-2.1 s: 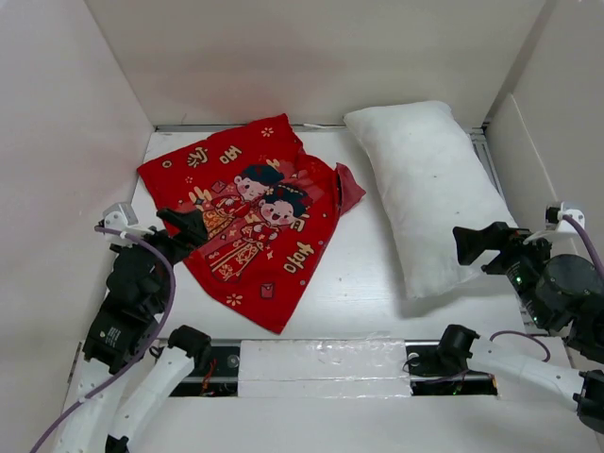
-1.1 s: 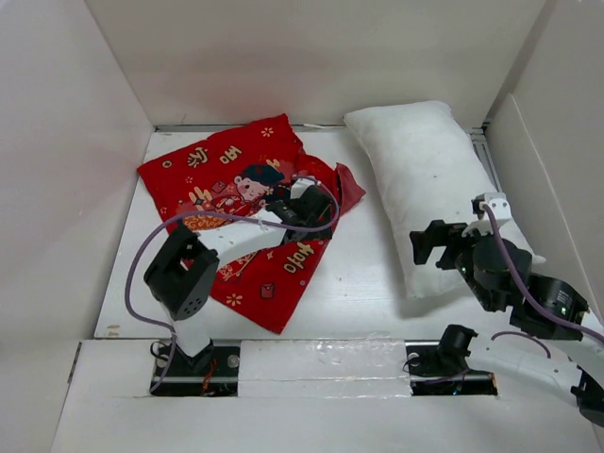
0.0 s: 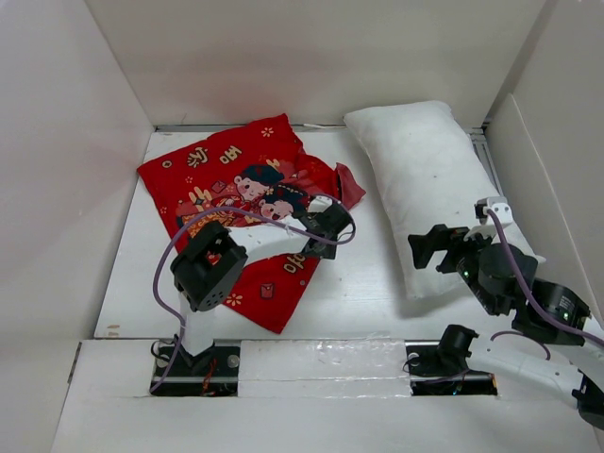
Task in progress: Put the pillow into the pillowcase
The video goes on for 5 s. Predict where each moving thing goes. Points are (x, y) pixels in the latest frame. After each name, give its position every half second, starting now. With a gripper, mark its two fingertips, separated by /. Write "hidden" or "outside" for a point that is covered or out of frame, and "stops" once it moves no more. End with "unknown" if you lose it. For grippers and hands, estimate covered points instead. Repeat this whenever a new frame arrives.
robot's left gripper: (296, 250)/(321, 253) (294, 247)/(317, 250) (301, 250)/(320, 253) (311, 251)/(312, 251) (308, 252)/(310, 252) (308, 252)/(310, 253) (305, 248)/(323, 251) (305, 252)/(317, 254) (303, 260)/(309, 261) (304, 257)/(305, 257) (304, 223)/(305, 223)
robot's right gripper: (409, 234)/(446, 230) (408, 235)/(445, 230) (402, 236)/(439, 231) (399, 235)/(436, 230) (385, 238)/(421, 232) (380, 238)/(416, 231) (379, 239)/(414, 231) (378, 240)/(414, 233) (376, 241)/(411, 233) (368, 243)/(402, 235) (326, 249)/(348, 241)

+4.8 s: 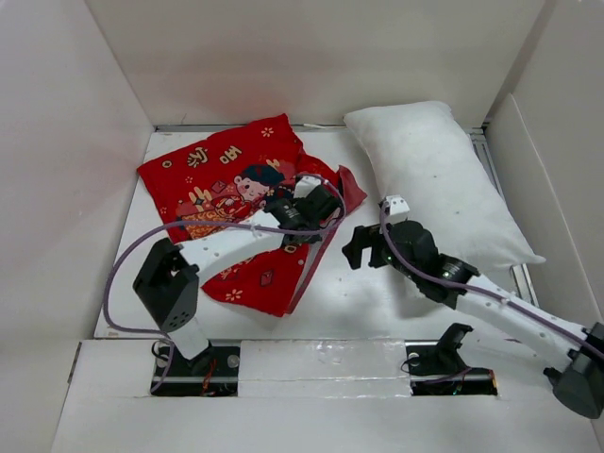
white pillow: (437, 197) (437, 197) (437, 197) (437, 197) (437, 197) (437, 197) (437, 197) (437, 197) (437, 197) (436, 196) (456, 224)
robot's left gripper: (305, 235)/(306, 235) (304, 220)/(305, 220) (278, 221)/(313, 219) (276, 240)/(310, 238) (285, 256)/(318, 260) (283, 246)/(315, 250) (280, 248)/(302, 251) (292, 239)/(293, 239) (286, 213)/(287, 213) (289, 212)/(290, 212) (295, 196)/(296, 196)
robot's right gripper: (343, 248)/(372, 240) (303, 240)/(317, 233) (288, 237)/(298, 230) (300, 250)/(311, 243) (339, 223)/(362, 220) (354, 229)/(379, 227) (355, 231)/(379, 228) (353, 233)/(378, 230) (376, 186)/(408, 185) (379, 141)/(409, 140) (405, 163)/(406, 163)

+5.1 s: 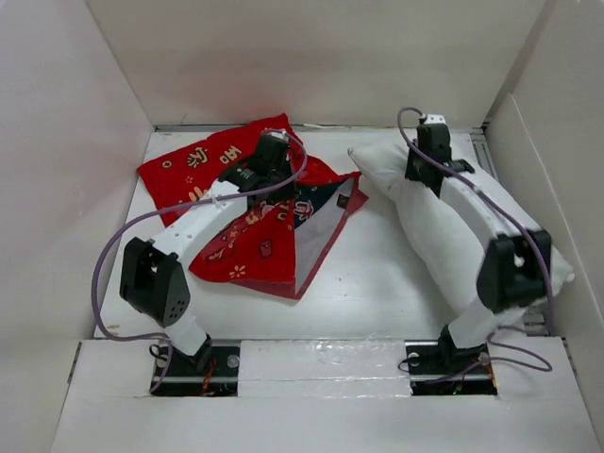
red printed pillowcase: (250, 206) (248, 202) (244, 199) (244, 200) (243, 198) (240, 197) (234, 194) (229, 189) (231, 187) (230, 189) (228, 191)
white pillow: (460, 229) (427, 248) (412, 253) (409, 253) (409, 250) (409, 248) (401, 234) (400, 226) (403, 237) (397, 243) (389, 241)
robot's left gripper: (296, 194)/(297, 194) (303, 184)/(304, 184) (291, 177)/(292, 177) (289, 185)/(291, 184) (284, 173)/(285, 172) (279, 185)/(280, 185) (288, 190)/(290, 190) (297, 165)/(298, 165) (322, 182)/(323, 182) (311, 191)/(312, 190) (292, 188)/(301, 186)
robot's right gripper: (412, 170)/(412, 170) (389, 218)/(389, 218) (369, 244)/(370, 244) (360, 237)/(361, 237) (376, 237)/(376, 237) (371, 224)/(371, 223) (351, 206)/(352, 205) (341, 203)/(341, 203) (318, 228)/(319, 227) (317, 235)/(344, 221) (355, 187)/(389, 185)

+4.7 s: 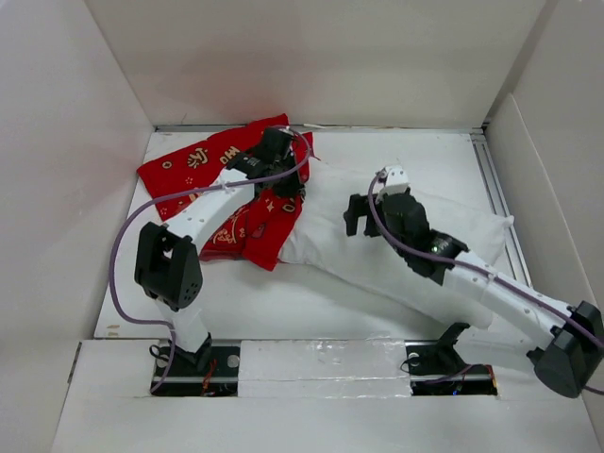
red printed pillowcase: (228, 191) (227, 192) (226, 193) (224, 194) (224, 193) (225, 193) (224, 195) (223, 196) (223, 196) (231, 196) (243, 195)
white pillow: (390, 241) (388, 242) (386, 243) (382, 243) (380, 242) (380, 244) (380, 248) (379, 249) (378, 249) (386, 251) (396, 253)
robot's left gripper: (302, 193)/(304, 193) (268, 172)/(304, 165) (291, 162)/(319, 158) (303, 174)/(305, 174) (312, 147)/(314, 147) (314, 162)/(317, 162) (303, 168)/(306, 168) (291, 164)/(308, 164) (292, 161)/(294, 161) (329, 151)/(332, 152) (354, 167)/(356, 167)
robot's right gripper: (346, 213)/(378, 207) (347, 199)/(378, 195) (340, 201)/(369, 193) (326, 208)/(355, 197) (333, 190)/(365, 179) (323, 199)/(342, 183) (328, 200)/(328, 200) (324, 204)/(324, 204) (325, 205)/(325, 205) (330, 198)/(330, 198) (347, 200)/(347, 200)

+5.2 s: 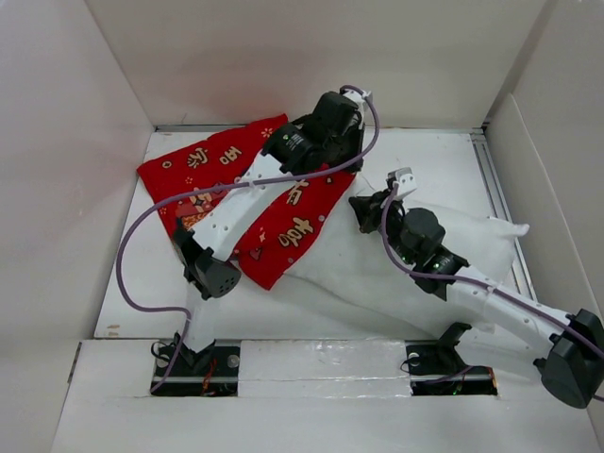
red printed pillowcase: (246, 194) (267, 191) (266, 193) (265, 196) (263, 198) (261, 197) (270, 188) (276, 193) (270, 198) stops
white pillow: (399, 253) (416, 242) (415, 245) (414, 248) (413, 251) (415, 246) (412, 240) (420, 240) (427, 245) stops
robot's left gripper: (361, 164)/(363, 165) (361, 158)/(363, 158) (377, 194)/(379, 194) (337, 172)/(371, 171) (293, 218)/(328, 220) (319, 217)/(320, 218) (346, 184)/(348, 185) (355, 200)/(356, 200) (295, 249)/(332, 252) (279, 265)/(314, 267) (292, 252)/(294, 252)
robot's right gripper: (350, 197)/(350, 197) (382, 179)/(382, 179) (366, 213)/(370, 213) (370, 192)/(405, 192) (357, 230)/(390, 224) (357, 221)/(358, 221) (355, 209)/(355, 209) (396, 193)/(397, 193) (387, 204)/(387, 204) (378, 200)/(378, 200) (375, 202)/(375, 202)

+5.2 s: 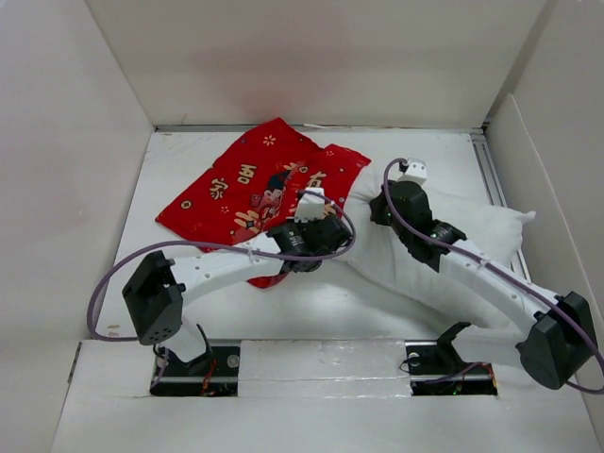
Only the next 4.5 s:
red printed pillowcase: (266, 196) (268, 193) (281, 196) (287, 199) (282, 203) (282, 207) (282, 207) (278, 207) (269, 201) (267, 196)
white pillow: (423, 246) (422, 244) (440, 249) (449, 250) (443, 252) (440, 256) (440, 256) (433, 250) (417, 244) (408, 248)
robot's left gripper: (302, 240)/(303, 240) (361, 216)/(363, 216) (347, 259)/(348, 259) (363, 271)/(364, 272) (350, 255)/(379, 264) (300, 205)/(335, 201) (326, 190)/(359, 196) (347, 191)/(349, 191) (353, 178)/(355, 178) (371, 174)/(373, 174)
robot's right gripper: (371, 202)/(371, 202) (392, 192)/(392, 192) (423, 194)/(423, 194) (404, 201)/(404, 201) (393, 214)/(393, 214) (391, 193)/(414, 216) (400, 193)/(430, 206) (383, 203)/(400, 205) (372, 196)/(372, 196) (368, 183)/(368, 183)

